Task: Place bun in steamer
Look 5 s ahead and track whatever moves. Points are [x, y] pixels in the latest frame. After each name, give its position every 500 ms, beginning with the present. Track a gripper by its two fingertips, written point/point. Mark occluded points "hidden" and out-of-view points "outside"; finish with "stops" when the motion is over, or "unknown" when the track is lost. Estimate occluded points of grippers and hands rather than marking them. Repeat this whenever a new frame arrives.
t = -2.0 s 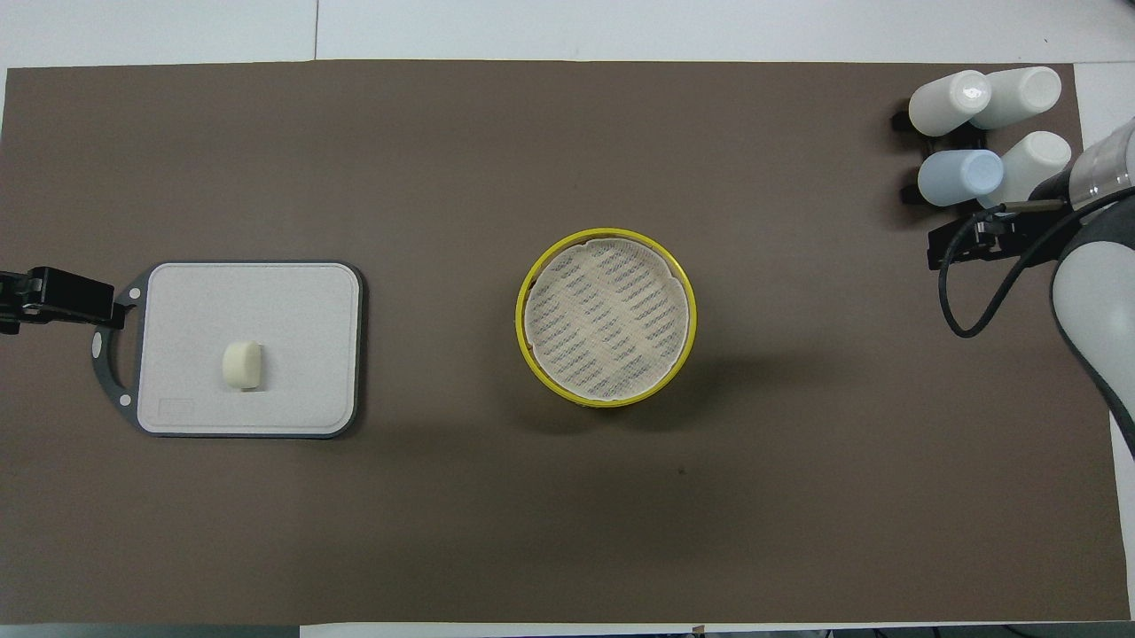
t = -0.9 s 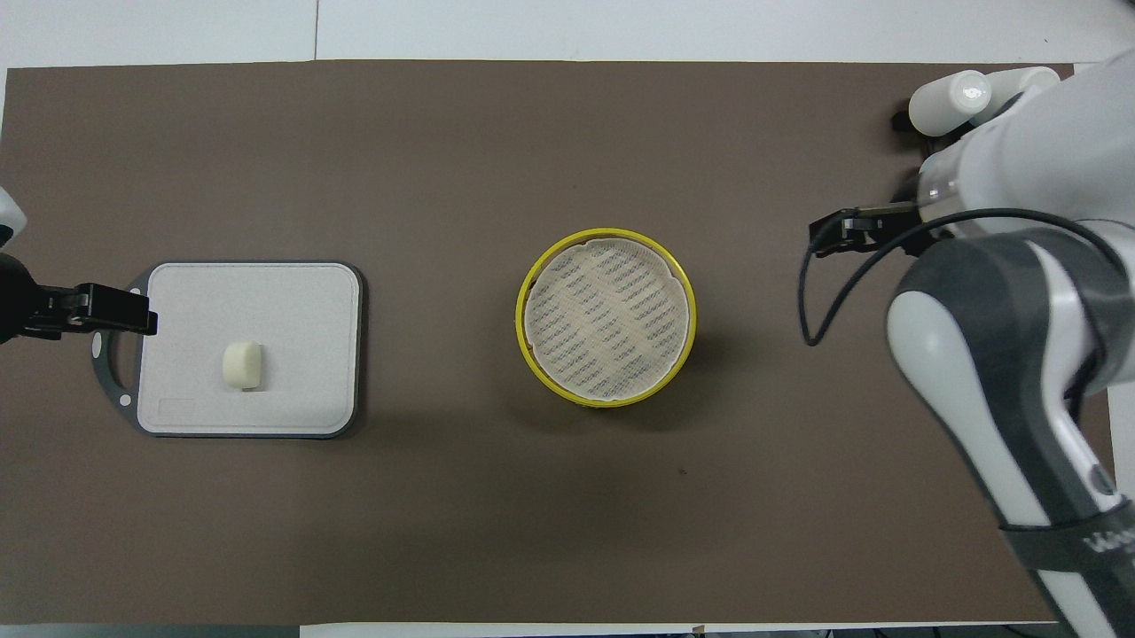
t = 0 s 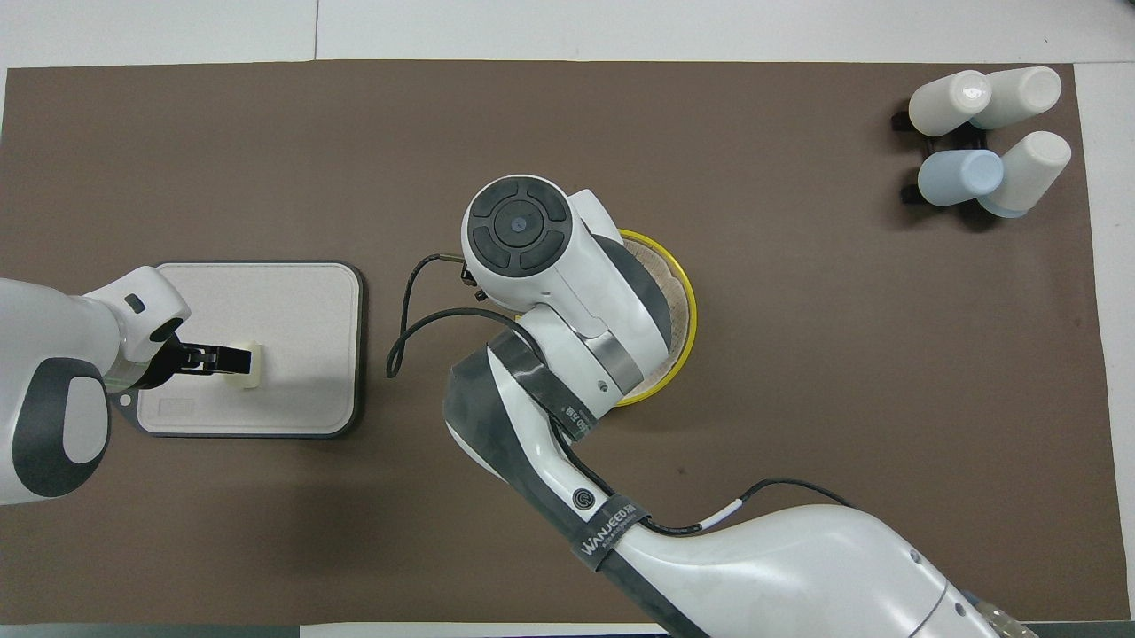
small white bun: [243, 365] [243, 365] [243, 365] [243, 358] [260, 324] [383, 284] hidden hidden hidden [612, 331] [612, 331]
yellow-rimmed woven steamer lid: [607, 317] [607, 317] [607, 317] [658, 268] hidden [910, 171] [913, 176] [900, 183] [876, 193] [862, 197] [796, 222]
robot's left gripper: [242, 363]/[175, 361] [267, 371]/[205, 369] [258, 370]/[224, 369] [254, 365]/[227, 364] [263, 327]/[235, 329] [443, 277]/[415, 286] [587, 309]/[560, 315] [625, 335]/[600, 340] [634, 328]/[573, 342] [499, 293]/[427, 318] [304, 280]/[225, 306]
robot's right gripper: [564, 299]/[499, 285] [541, 306]/[482, 294] [525, 302]/[514, 300] [592, 243]/[586, 243] [734, 194]/[727, 195] [790, 194]/[783, 195] [794, 203]/[787, 204] [792, 201]/[785, 202] [790, 205]/[783, 205] [785, 199]/[778, 200] [706, 208]/[699, 208]

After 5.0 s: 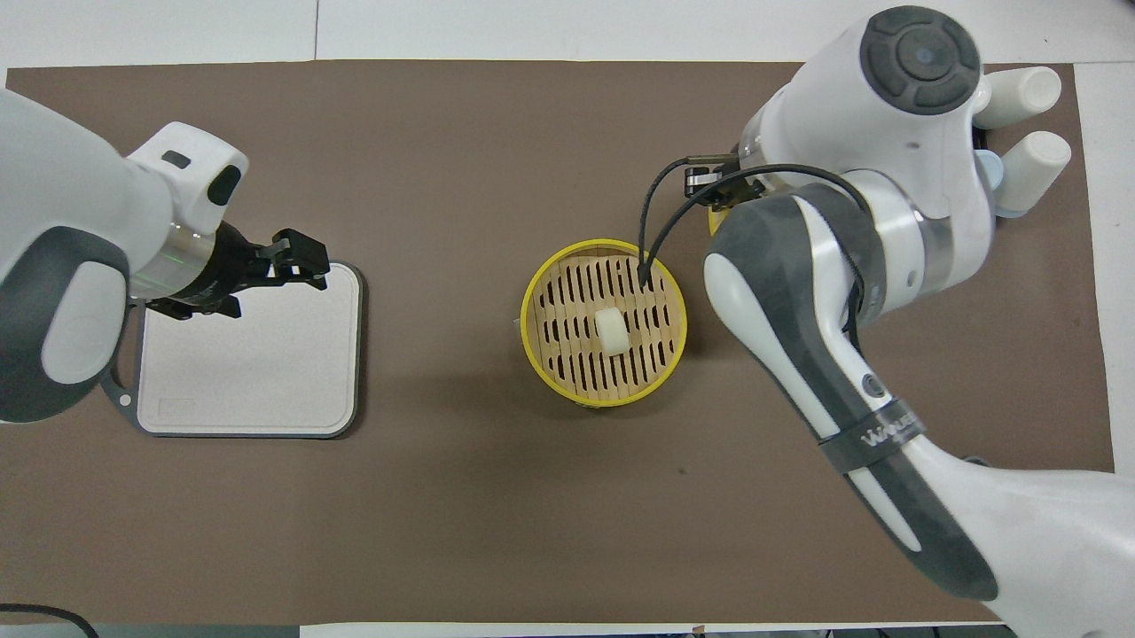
yellow-rimmed woven steamer lid: [807, 218] [673, 274] [609, 327] [607, 318] stops
robot's left gripper: [316, 279]/[238, 305] [204, 305]/[116, 323] [167, 335]/[72, 344] [140, 325]/[41, 336] [144, 306]/[46, 317] stops
robot's right gripper: [718, 204]/[712, 204] [584, 270]/[577, 269] [519, 315]/[513, 314] [519, 304]/[513, 303] [524, 306]/[518, 305] [523, 303]/[517, 302] [525, 304]/[519, 303] [559, 303]/[509, 295] [752, 220]/[673, 221] [967, 220]/[882, 238] [1024, 255]/[935, 269]

